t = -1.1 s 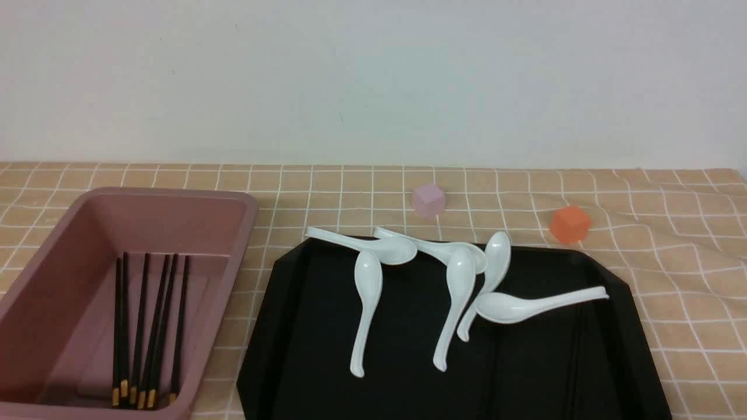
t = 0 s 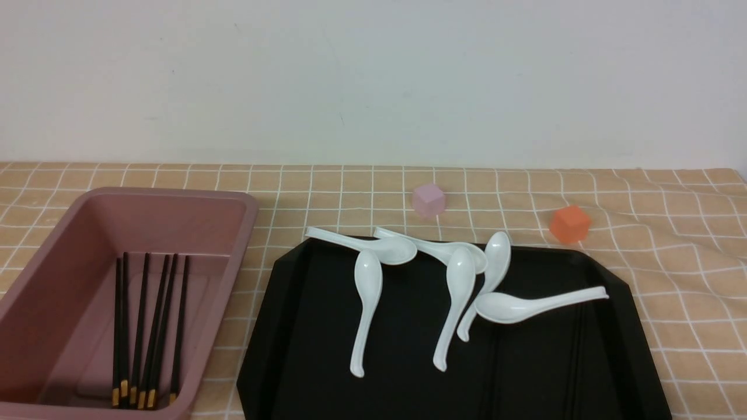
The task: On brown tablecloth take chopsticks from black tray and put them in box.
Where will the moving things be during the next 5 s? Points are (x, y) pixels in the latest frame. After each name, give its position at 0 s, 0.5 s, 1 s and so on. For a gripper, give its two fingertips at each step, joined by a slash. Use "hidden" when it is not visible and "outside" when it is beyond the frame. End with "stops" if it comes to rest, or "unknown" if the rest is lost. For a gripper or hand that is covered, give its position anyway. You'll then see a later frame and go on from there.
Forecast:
black chopstick: (494, 369) (494, 369) (494, 369) (494, 369) (494, 369) (494, 369) (494, 369) hidden hidden hidden (327, 236)
white spoon: (536, 304) (536, 304) (536, 304) (536, 304) (536, 304) (536, 304) (536, 304) (534, 304) (529, 307) (554, 318) (538, 325)
robot's right gripper: outside outside outside outside outside outside (485, 391)/(522, 396) (477, 413)/(515, 417) outside (546, 416)/(561, 416) (315, 257)/(328, 257)

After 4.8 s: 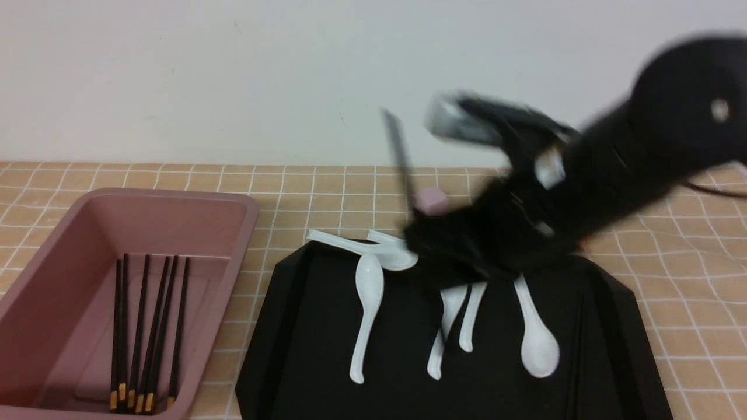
black chopstick: (418, 237) (145, 234) (159, 284) (193, 330) stops
white spoon: (533, 329) (546, 318) stops
robot's right gripper: (420, 284)/(434, 284) (153, 293)/(168, 292) (137, 308)/(161, 308) (216, 263)/(230, 264) (576, 141)/(576, 141) outside (706, 394)/(707, 393) outside outside outside outside

